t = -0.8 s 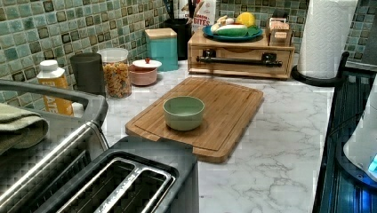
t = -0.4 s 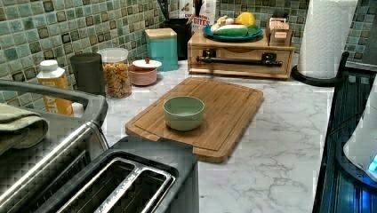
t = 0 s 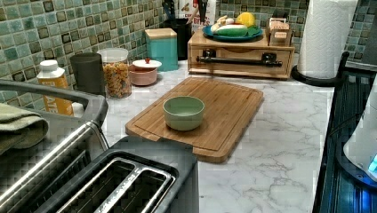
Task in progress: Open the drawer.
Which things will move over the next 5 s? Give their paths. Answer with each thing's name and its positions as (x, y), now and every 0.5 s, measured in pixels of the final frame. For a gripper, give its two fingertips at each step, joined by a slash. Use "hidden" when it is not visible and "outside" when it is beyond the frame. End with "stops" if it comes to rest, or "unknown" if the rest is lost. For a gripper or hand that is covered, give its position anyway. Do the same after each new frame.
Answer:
black robot gripper: (173, 25)/(203, 18) (196, 32)/(213, 24) (213, 38)/(220, 27) (228, 44)/(233, 34) (227, 56)/(230, 43) (225, 68)/(229, 52) (229, 72)/(232, 56) (226, 74)/(229, 58) (229, 77)/(231, 61) (230, 78)/(232, 66) (229, 78)/(230, 72)

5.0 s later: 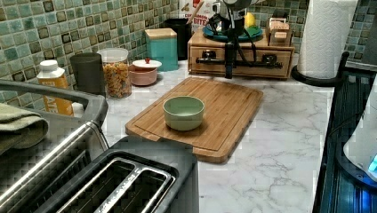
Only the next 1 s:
wooden drawer with black handle: (240, 61) (240, 65) (239, 71)
black robot gripper: (229, 78)/(230, 72) (223, 88)/(225, 81) (224, 99)/(226, 91)

